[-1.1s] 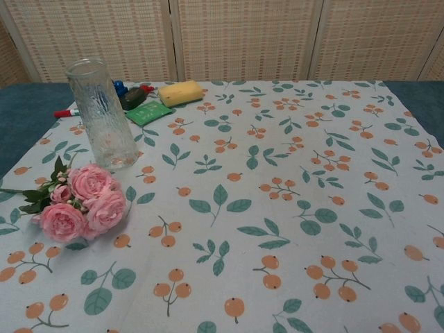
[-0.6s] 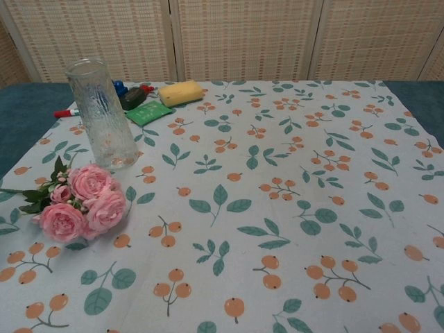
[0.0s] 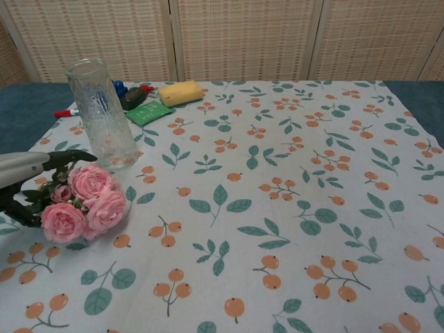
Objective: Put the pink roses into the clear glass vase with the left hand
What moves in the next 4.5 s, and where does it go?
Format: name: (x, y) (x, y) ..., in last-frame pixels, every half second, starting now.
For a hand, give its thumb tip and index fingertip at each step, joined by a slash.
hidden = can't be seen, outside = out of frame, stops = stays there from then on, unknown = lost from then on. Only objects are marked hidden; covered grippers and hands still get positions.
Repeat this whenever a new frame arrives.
pink rose bouquet: (72, 200) (69, 188) (45, 123) (8, 28) (70, 22) (67, 28) (89, 29) (82, 35) (69, 38) (69, 39)
left robot hand: (96, 159)/(42, 225) (87, 152)/(52, 211) outside outside outside outside (89, 0)/(78, 6) (74, 24)/(61, 21) (34, 86)/(24, 48) (1, 132)/(7, 73)

